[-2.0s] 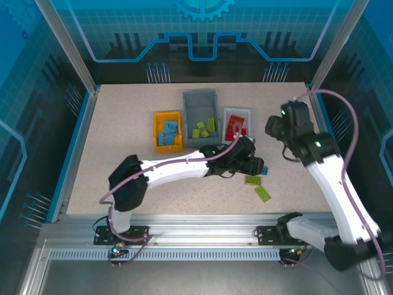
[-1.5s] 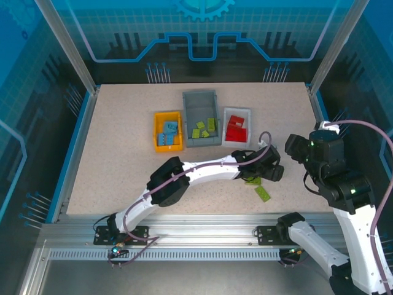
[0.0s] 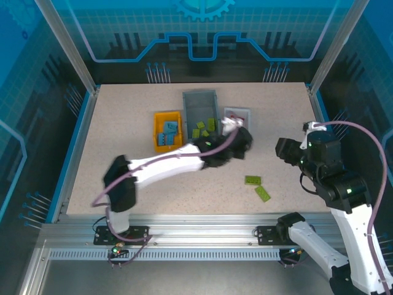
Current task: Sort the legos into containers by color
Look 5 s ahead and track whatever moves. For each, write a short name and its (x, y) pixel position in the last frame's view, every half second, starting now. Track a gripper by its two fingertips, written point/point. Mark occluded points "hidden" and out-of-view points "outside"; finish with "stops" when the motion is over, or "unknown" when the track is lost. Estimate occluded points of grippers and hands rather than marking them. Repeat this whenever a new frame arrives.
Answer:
robot's left gripper: (232, 142)/(241, 143) (165, 131)/(173, 129) (163, 141)/(173, 139) (168, 127)/(182, 124) (196, 165)/(211, 168) (201, 163)/(216, 168) (199, 160)/(213, 167) (196, 159)/(210, 166) (163, 149)/(181, 148) (164, 137)/(183, 135) (178, 129)/(197, 129)
robot's right gripper: (282, 141)/(297, 145) (216, 159)/(229, 153) (212, 162)/(226, 157) (238, 162)/(254, 163) (242, 180)/(258, 186) (243, 174)/(252, 189) (245, 172)/(249, 185) (248, 177)/(250, 183) (209, 133)/(215, 135) (195, 120)/(200, 120) (189, 119)/(199, 120)

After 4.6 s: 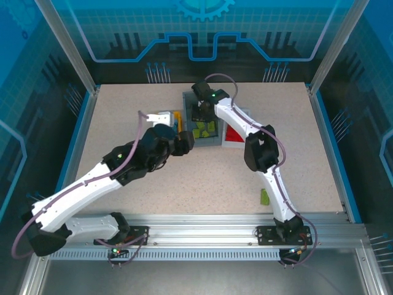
long green lego brick: (265, 197) (265, 197) (265, 197) (265, 197) (265, 197) (262, 195) (254, 188) (247, 183) hidden (197, 115) (197, 116)
robot's left gripper: (169, 135)/(189, 134) (178, 130)/(197, 130) (192, 150)/(208, 152) (213, 182)/(228, 188) (215, 182)/(230, 188) (216, 181)/(231, 187) (215, 177)/(230, 183) (193, 158)/(209, 160) (166, 134)/(182, 129) (169, 122)/(184, 117) (161, 123)/(178, 117)
robot's right gripper: (195, 119)/(201, 119) (190, 120)/(200, 120) (219, 120)/(231, 122) (260, 191)/(275, 195) (258, 195)/(271, 199) (254, 193)/(264, 197) (253, 191)/(259, 193) (232, 162)/(238, 162) (201, 124)/(206, 124) (196, 110)/(203, 110) (196, 111)/(208, 110)

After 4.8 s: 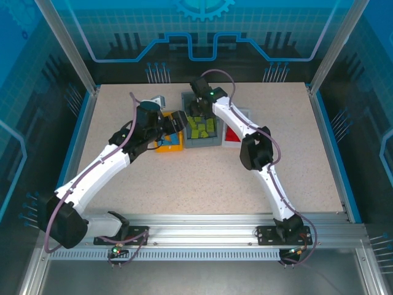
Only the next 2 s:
robot's left gripper: (169, 122)/(184, 117) (127, 132)/(144, 121) (112, 155)/(134, 149) (121, 142)/(142, 139) (123, 138)/(143, 135)
robot's right gripper: (194, 113)/(204, 112) (224, 115)/(250, 115) (271, 156)/(294, 159) (261, 140)/(282, 140) (259, 138)/(280, 137)

